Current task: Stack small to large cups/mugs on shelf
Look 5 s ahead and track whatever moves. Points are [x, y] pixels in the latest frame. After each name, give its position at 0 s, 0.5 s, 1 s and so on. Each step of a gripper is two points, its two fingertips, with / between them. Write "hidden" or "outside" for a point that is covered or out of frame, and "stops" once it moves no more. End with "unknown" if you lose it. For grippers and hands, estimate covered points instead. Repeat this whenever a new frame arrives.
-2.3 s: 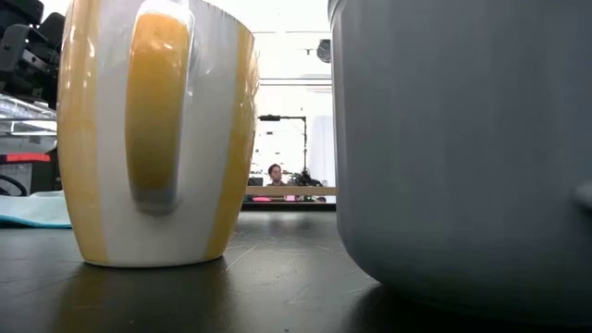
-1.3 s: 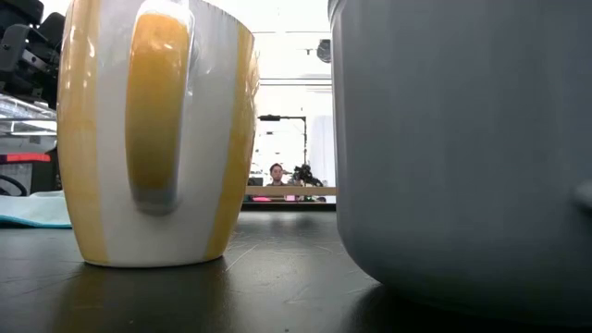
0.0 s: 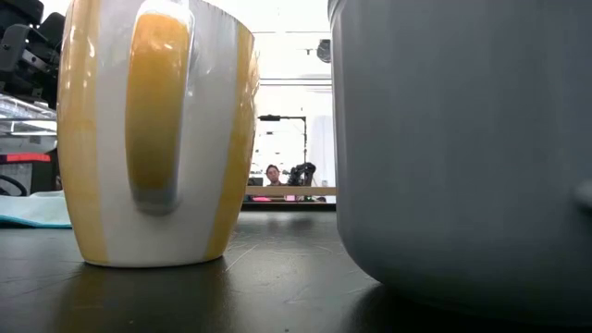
clear plastic cup: hidden hidden hidden hidden hidden hidden [345, 107] [335, 102] [320, 100] [306, 120] [281, 137]
right gripper: outside outside outside outside outside outside outside [333, 88]/[339, 90] [314, 84]/[320, 87] [297, 120]/[302, 121] [272, 129]/[277, 130]

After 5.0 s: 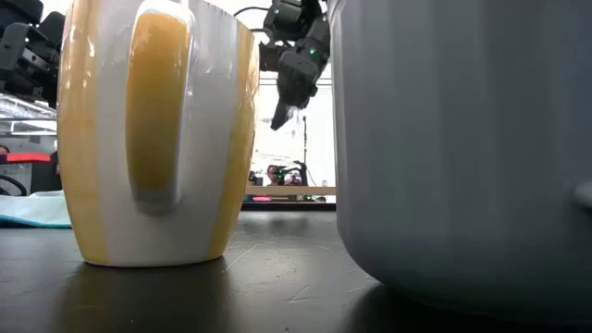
clear plastic cup: [281, 137] [273, 147] [271, 150] [273, 153] [274, 156] stops
right gripper: [272, 129]/[277, 130] [264, 139]/[268, 140] [262, 142]/[266, 142] [263, 147]/[268, 148] [265, 151]/[269, 152] [265, 153]/[271, 153] [263, 156]/[272, 156] [260, 145]/[267, 147] [269, 101]/[275, 106] [305, 53]/[309, 57] outside

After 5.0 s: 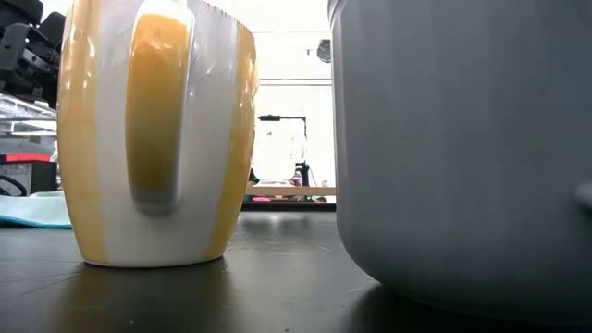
clear plastic cup: [277, 156] [277, 156] [279, 156] [299, 156] stops
left gripper: [97, 109]/[106, 104] [97, 109]/[106, 104] [97, 109]/[106, 104] [100, 105]/[109, 100] [108, 96]/[117, 92] [122, 87]/[131, 84] [146, 74]/[155, 72] [191, 59]/[198, 60] [239, 62]/[245, 62] [283, 77]/[288, 74] [288, 109]/[296, 103]

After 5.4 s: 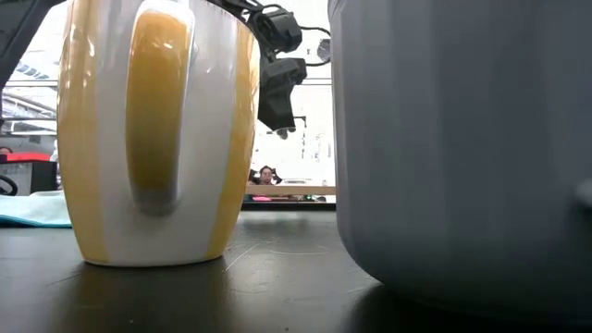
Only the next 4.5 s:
clear plastic cup: [299, 156] [297, 156] [297, 156] [296, 156] [295, 156] [280, 155] [272, 154] [265, 152] [265, 150] [274, 152]
left gripper: [283, 138]/[294, 130] [284, 142]/[294, 136] [286, 143]/[294, 138] [289, 142]/[295, 138] [291, 141]/[295, 138] [286, 142]/[290, 139] [274, 134]/[285, 139] [269, 137]/[284, 146] [274, 137]/[286, 145] [285, 133]/[292, 136]

